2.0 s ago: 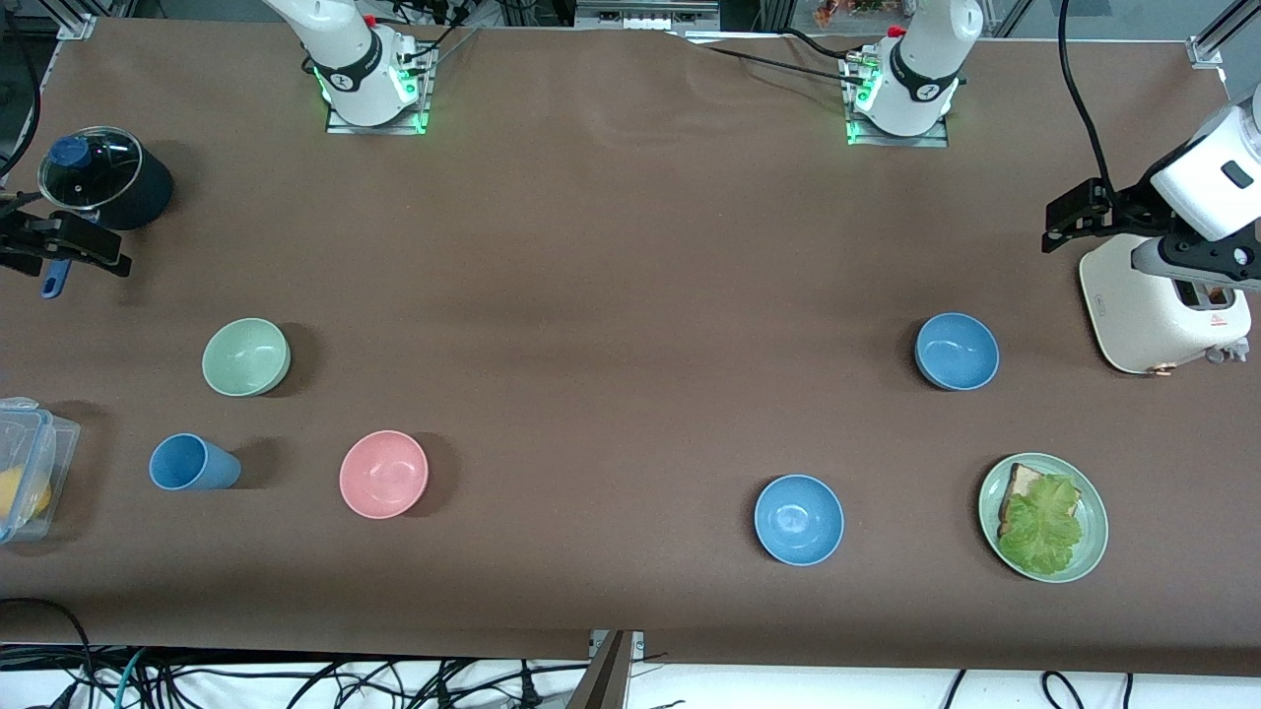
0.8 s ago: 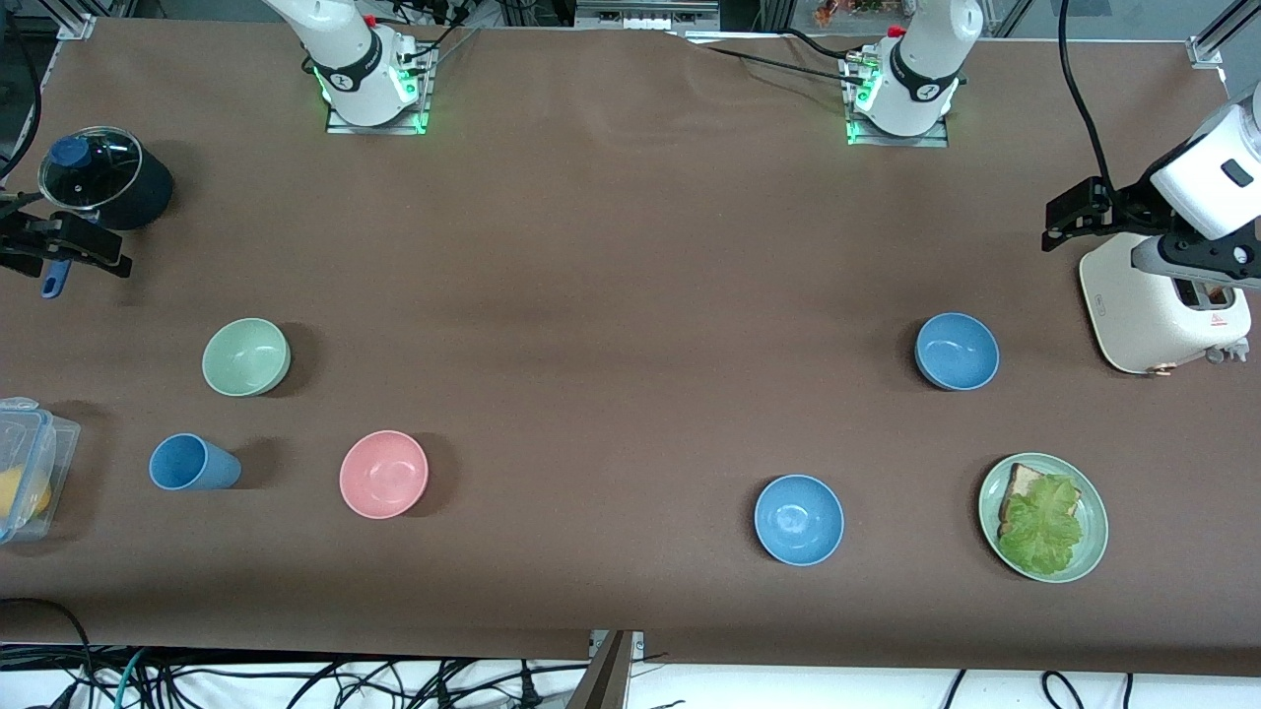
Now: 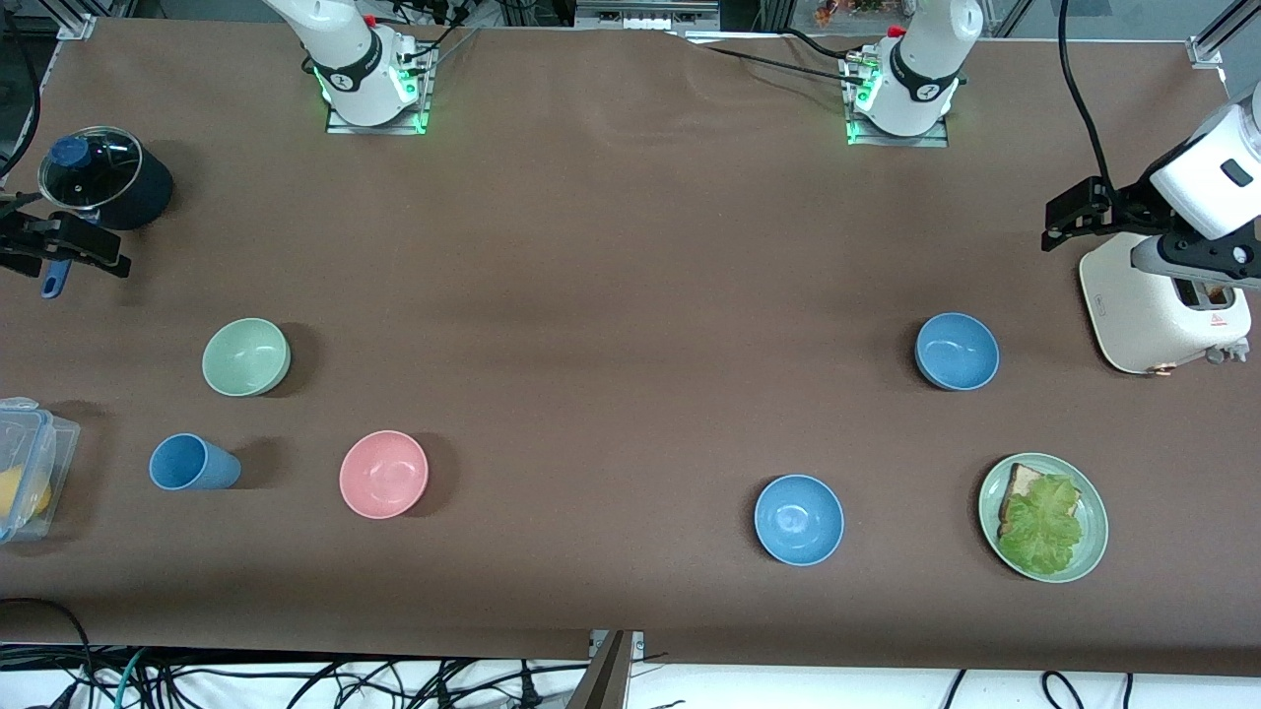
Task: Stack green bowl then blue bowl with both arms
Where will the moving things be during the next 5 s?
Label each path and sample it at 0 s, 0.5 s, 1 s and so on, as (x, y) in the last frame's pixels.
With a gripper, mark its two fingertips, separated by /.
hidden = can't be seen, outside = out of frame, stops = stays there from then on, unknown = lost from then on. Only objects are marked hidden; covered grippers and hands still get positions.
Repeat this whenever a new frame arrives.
robot's right gripper: (41, 268)/(123, 269) (40, 269)/(123, 269) (40, 269)/(122, 269) (54, 276)/(133, 277) (48, 285)/(121, 288) (82, 311)/(136, 315) (112, 340)/(160, 343) (168, 356)/(209, 357) (189, 359)/(227, 361) (210, 360)/(225, 359) (217, 362)/(219, 362)

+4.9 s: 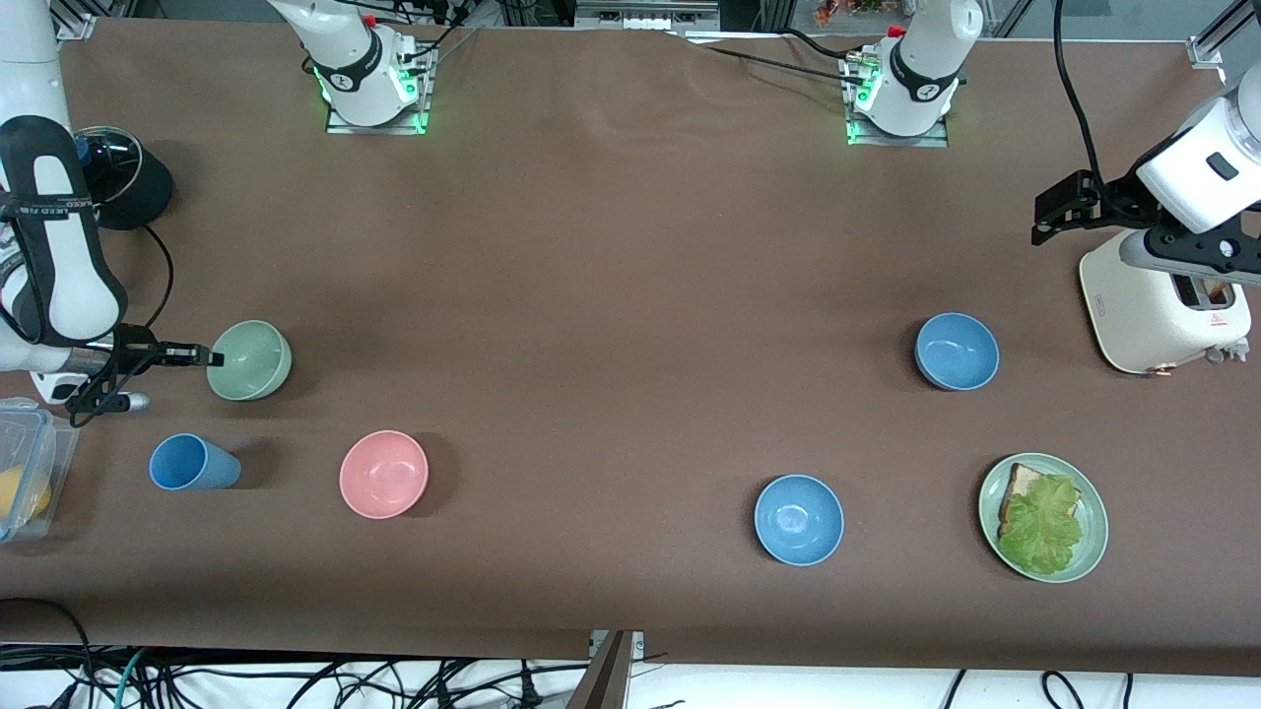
green bowl: (248, 360) (274, 373) (315, 385) (426, 387) (535, 377) (614, 349) (654, 326) (670, 309) stops
robot's left gripper: (1037, 238)/(1118, 252) (1037, 238)/(1118, 252) (1036, 238)/(1117, 252) (1034, 238)/(1116, 252) (1033, 238)/(1114, 252) (1033, 238)/(1114, 252) (1032, 238)/(1114, 252) (1045, 244)/(1127, 257) (1051, 260)/(1130, 271) (1053, 276)/(1129, 284) (1046, 326)/(1110, 327)
robot's right gripper: (218, 360)/(220, 360) (224, 377)/(225, 376) (278, 383)/(280, 383) (389, 378)/(391, 379) (502, 361)/(504, 362) (587, 330)/(589, 331) (619, 311)/(621, 311) (633, 299)/(635, 300) (635, 297)/(638, 297) (624, 307)/(657, 309) (546, 346)/(603, 341)

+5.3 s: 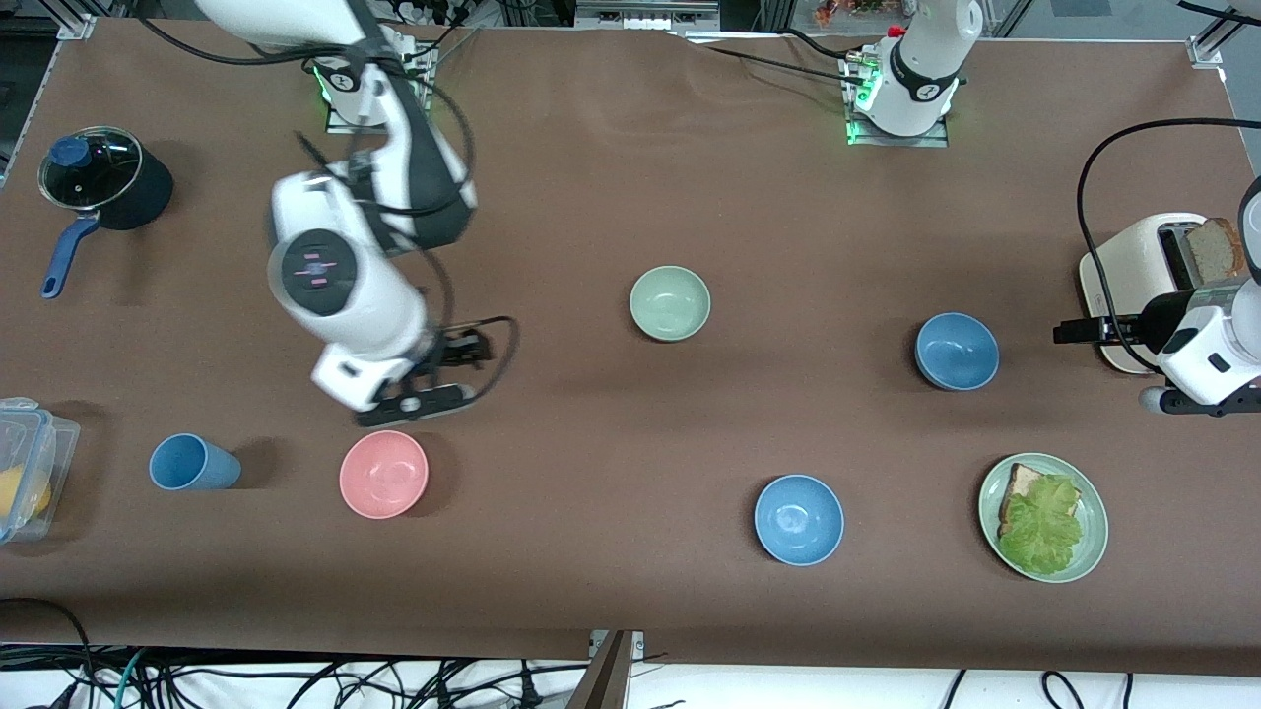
blue bowl: (956, 351) (956, 351) (956, 351) (956, 351) (956, 351) (955, 344) (934, 333) (882, 329) (831, 324) (771, 321) (696, 321)
robot's left gripper: (1056, 334)/(1118, 334) (1022, 340)/(1077, 336) (983, 350)/(1034, 346) (969, 347)/(1017, 343) (959, 344)/(1001, 341) (971, 340)/(980, 339) (987, 328)/(990, 328) (983, 327)/(987, 327) (923, 325)/(925, 326) (779, 329)/(781, 330) (716, 322)/(719, 323)
robot's right gripper: (416, 377)/(479, 364) (251, 369)/(321, 356) (129, 329)/(209, 319) (45, 287)/(132, 281) (50, 281)/(134, 276) stops

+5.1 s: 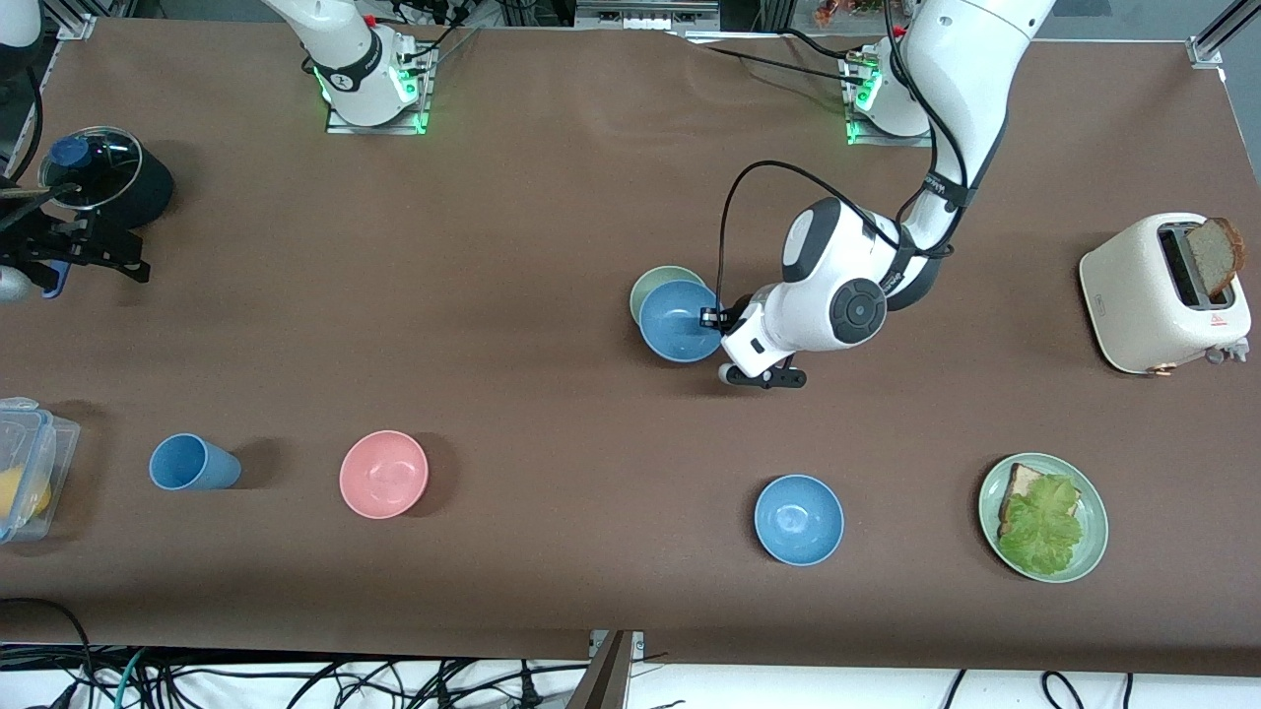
blue bowl: (684, 321) (666, 299) stops
robot's left gripper: (713, 321)/(716, 321) (695, 298)/(698, 298) (699, 295)/(702, 295) (698, 295)/(705, 296) (700, 302)/(743, 304) (837, 308)/(893, 308) (969, 219)/(1040, 213) (1075, 231)/(1142, 213) (1048, 248)/(1121, 238) (1060, 261)/(1135, 253) (1058, 259)/(1132, 253)

